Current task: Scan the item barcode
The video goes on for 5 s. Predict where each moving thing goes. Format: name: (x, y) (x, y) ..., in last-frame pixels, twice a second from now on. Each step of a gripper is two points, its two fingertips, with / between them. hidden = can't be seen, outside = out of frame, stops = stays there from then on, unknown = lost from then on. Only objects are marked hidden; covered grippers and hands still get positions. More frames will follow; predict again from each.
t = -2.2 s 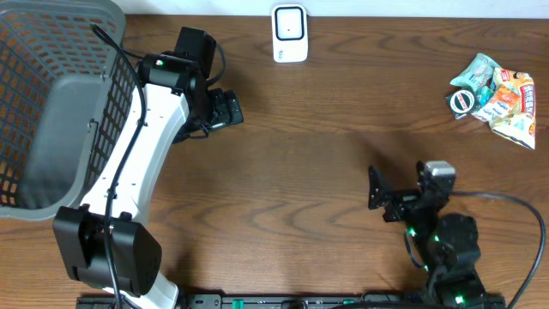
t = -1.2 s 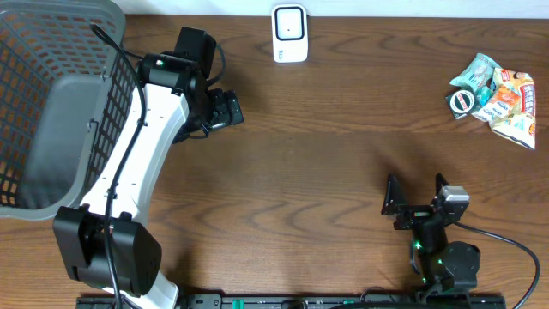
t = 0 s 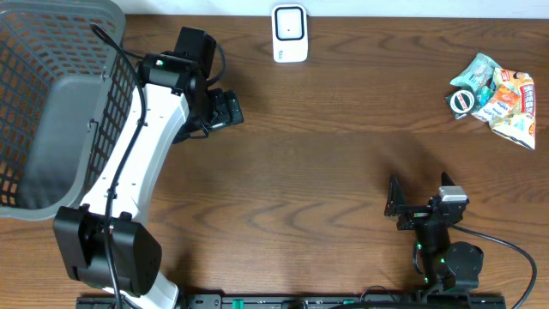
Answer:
robot's left gripper: (190, 134)/(233, 120) (190, 134)/(233, 120) (190, 134)/(233, 120) (190, 134)/(233, 120) (190, 134)/(233, 120) (190, 134)/(233, 120) (190, 134)/(233, 120) (191, 143)/(233, 130) (189, 154)/(230, 143) (182, 169)/(223, 162) (168, 183)/(212, 180)

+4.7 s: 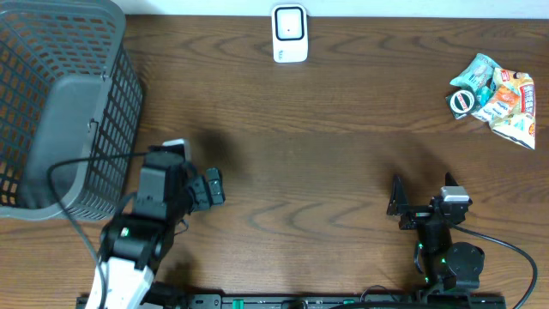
robot's left gripper: (176, 182)/(218, 175) (166, 186)/(211, 185) (165, 182)/(210, 184) (161, 177)/(207, 181) (164, 173)/(209, 179) (164, 170)/(208, 177) (159, 174)/(203, 178) (154, 175)/(199, 177) (150, 174)/(196, 177) (150, 175)/(195, 177) (140, 177)/(186, 175)

